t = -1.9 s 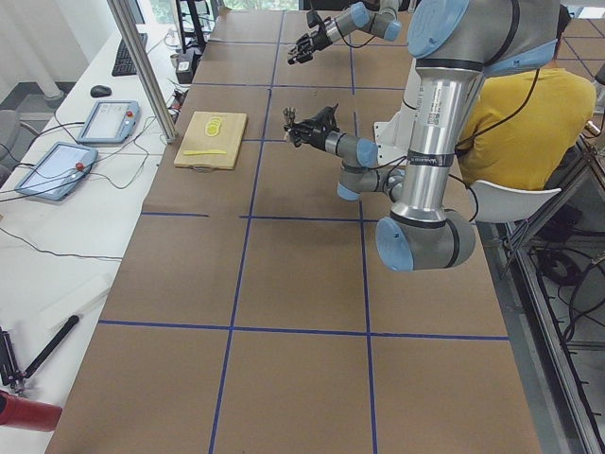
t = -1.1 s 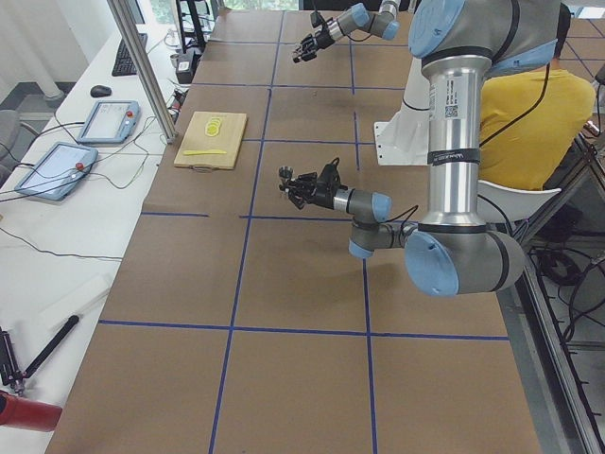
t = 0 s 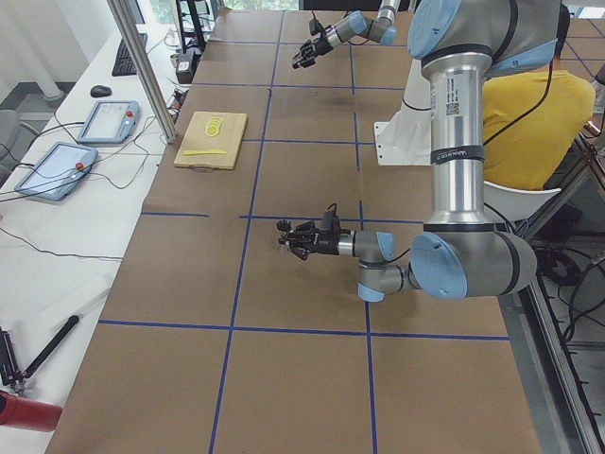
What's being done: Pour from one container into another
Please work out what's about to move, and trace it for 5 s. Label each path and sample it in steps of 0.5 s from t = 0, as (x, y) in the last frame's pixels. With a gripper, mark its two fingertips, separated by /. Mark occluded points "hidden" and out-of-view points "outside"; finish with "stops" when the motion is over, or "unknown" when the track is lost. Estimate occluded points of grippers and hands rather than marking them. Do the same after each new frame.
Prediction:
metal jigger: (284, 236) (290, 239) (295, 242) (297, 242) (299, 242) stops
robot's left gripper: (278, 237)/(279, 232) (285, 245)/(287, 240) (292, 246)/(294, 241) (295, 246)/(297, 241) (296, 246)/(298, 241) (297, 246)/(298, 241) (297, 246)/(299, 241) (297, 251)/(303, 236) (298, 256)/(306, 234) (299, 257)/(307, 235) (307, 256)/(315, 234)

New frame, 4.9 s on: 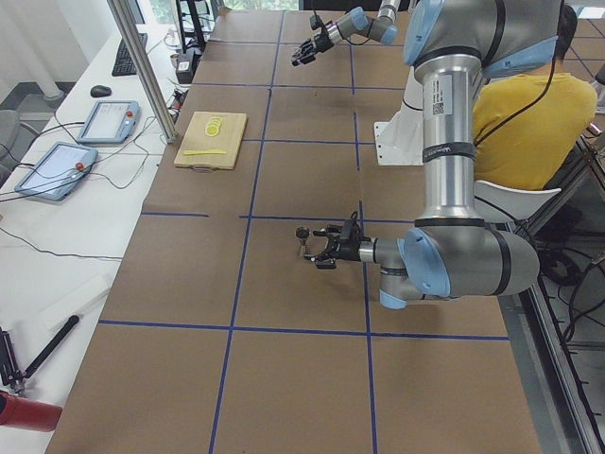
small clear glass: (296, 60) (296, 59) (296, 59) (296, 59) (296, 59) (296, 59) (296, 59) (295, 63) (296, 69) (298, 75) (302, 78)
robot's left gripper: (304, 256)/(312, 235) (317, 258)/(325, 236) (318, 268)/(326, 243) (313, 280)/(320, 253) (293, 284)/(300, 257) (251, 277)/(262, 253) (214, 283)/(227, 258) (207, 297)/(220, 271) (211, 286)/(224, 257) (214, 275)/(225, 246) (213, 271)/(225, 242)
robot's right gripper: (290, 65)/(289, 60) (290, 64)/(289, 58) (290, 64)/(289, 59) (290, 64)/(289, 59) (290, 64)/(289, 59) (290, 65)/(289, 59) (290, 65)/(289, 59) (289, 69)/(289, 63) (288, 74)/(288, 68) (292, 83)/(293, 77) (295, 85)/(296, 80)

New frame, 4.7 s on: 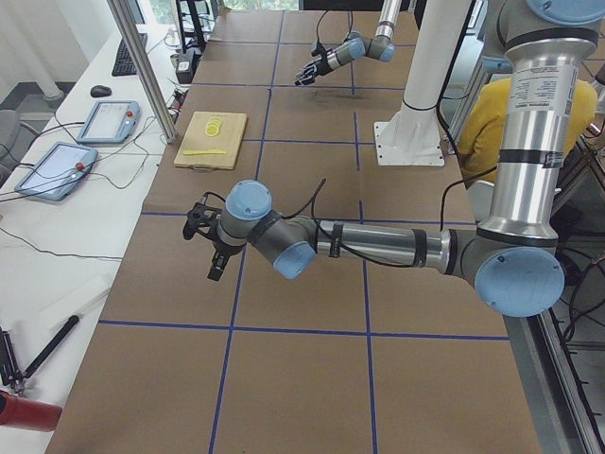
robot's right gripper: (293, 85)/(294, 79) (296, 86)/(297, 80) (300, 88)/(301, 82) (301, 87)/(302, 81) (303, 87)/(303, 81) (303, 86)/(303, 80) (304, 85)/(304, 79) (304, 85)/(305, 79) (305, 87)/(306, 80) (306, 87)/(306, 79) (308, 85)/(308, 75)

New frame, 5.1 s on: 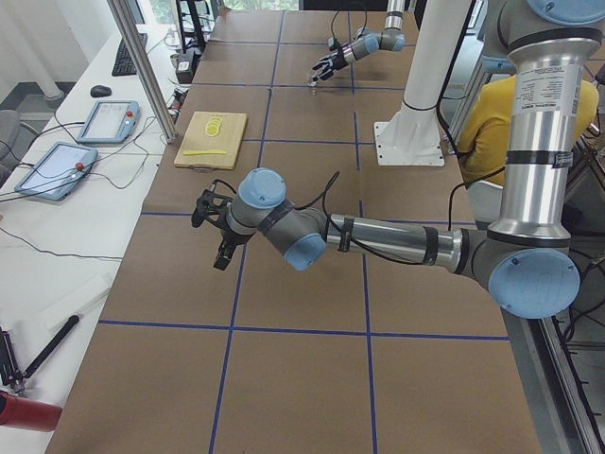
robot's left gripper: (218, 264)/(230, 235) (218, 264)/(230, 235) (219, 265)/(230, 236) (219, 266)/(231, 237) (219, 268)/(231, 239) (220, 271)/(232, 242) (217, 302)/(233, 273) (220, 323)/(234, 287) (251, 338)/(260, 300) (252, 344)/(265, 308) (256, 351)/(269, 316)
robot's right gripper: (309, 83)/(310, 73) (316, 76)/(315, 66) (319, 67)/(318, 58) (311, 60)/(310, 50) (300, 46)/(299, 36) (289, 25)/(287, 15) (290, 7)/outside (296, 3)/outside (303, 5)/outside (304, 7)/(299, 1) (305, 14)/(300, 7)

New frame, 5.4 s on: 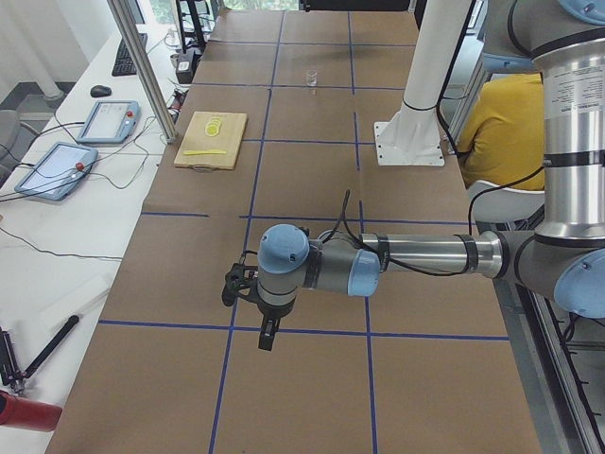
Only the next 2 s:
robot's left gripper: (268, 342)/(277, 307) (268, 333)/(275, 298) (277, 332)/(282, 298) stops

